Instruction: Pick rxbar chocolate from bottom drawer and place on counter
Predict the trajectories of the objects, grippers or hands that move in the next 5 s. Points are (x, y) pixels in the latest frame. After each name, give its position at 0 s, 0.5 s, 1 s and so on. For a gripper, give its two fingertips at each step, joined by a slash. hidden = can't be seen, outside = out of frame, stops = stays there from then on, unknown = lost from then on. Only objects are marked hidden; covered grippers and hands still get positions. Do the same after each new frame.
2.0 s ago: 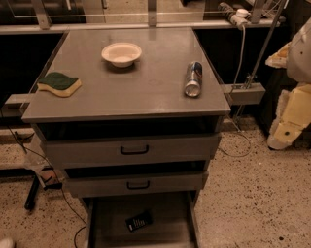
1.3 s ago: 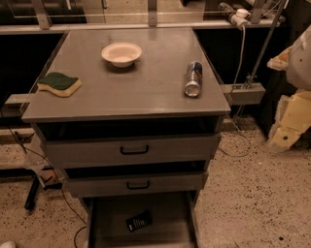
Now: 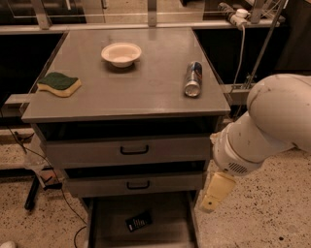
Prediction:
robot gripper: (204, 210)/(211, 138) (182, 224)/(194, 154) (162, 231)/(179, 165) (150, 233)/(170, 171) (150, 234)/(169, 173) (144, 239)/(163, 182) (140, 242)/(160, 191) (140, 242)/(160, 193) (138, 241)/(162, 196) (138, 241)/(164, 198) (137, 243)/(159, 201)

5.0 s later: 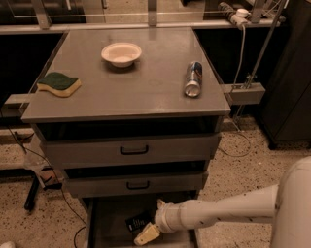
robot gripper: (137, 243)/(159, 201) (135, 243)/(153, 202) (135, 244)/(150, 203) (135, 240)/(148, 202) (135, 239)/(148, 201) (130, 242)/(142, 203) (125, 245)/(135, 207) (129, 245)/(137, 206) (134, 244)/(141, 206) (135, 242)/(141, 204) (137, 240)/(141, 202)

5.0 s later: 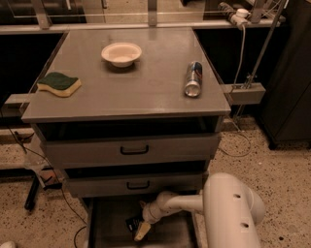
black rxbar chocolate bar: (139, 221) (139, 221) (139, 221) (139, 221) (139, 221) (139, 222) (138, 224) (140, 227) (141, 230) (144, 229) (147, 228)
robot gripper: (137, 240)/(141, 202) (135, 240)/(139, 202) (132, 242)/(137, 205) (130, 241)/(134, 208) (129, 233)/(131, 214) (129, 231)/(130, 216) (128, 227)/(129, 218) (129, 225)/(129, 222) (131, 226)/(131, 224) (134, 225)/(135, 222) (138, 224)/(139, 221)

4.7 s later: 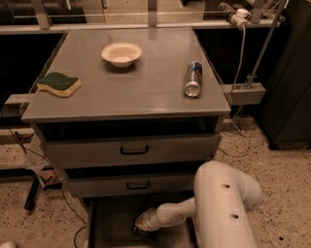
robot gripper: (136, 224)/(136, 222) (140, 223)/(140, 221) (141, 222)/(142, 220) (142, 220)/(143, 218) (141, 216)/(142, 214) (141, 216)/(142, 214) (141, 216)/(142, 214) (139, 221)/(145, 209) (135, 234)/(153, 197) (138, 237)/(156, 198) (141, 240)/(159, 199)

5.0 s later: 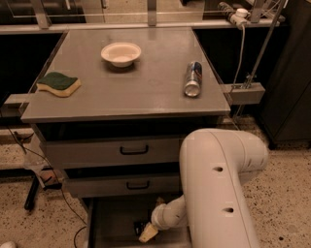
robot gripper: (141, 240)/(159, 199) (144, 242)/(161, 202) (143, 242)/(159, 203) (141, 242)/(155, 203) (139, 243)/(150, 202) (141, 244)/(152, 204) (144, 244)/(152, 204) (146, 243)/(152, 204) (147, 243)/(152, 205) (147, 242)/(152, 207) (146, 241)/(151, 210)

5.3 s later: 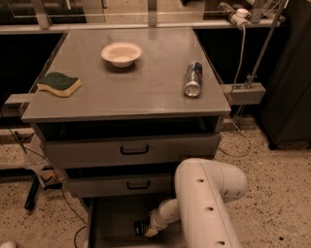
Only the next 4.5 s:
black rxbar chocolate bar: (147, 228) (146, 224) (146, 223) (147, 223) (149, 222) (153, 222) (154, 224) (154, 221) (155, 218) (155, 214)
robot gripper: (146, 235)/(150, 214) (146, 231)/(148, 215) (146, 230)/(148, 215) (146, 230)/(149, 215) (148, 230)/(151, 215) (151, 229)/(155, 215) (153, 232)/(156, 217) (153, 229)/(157, 214) (154, 226)/(158, 210) (153, 223)/(158, 207)

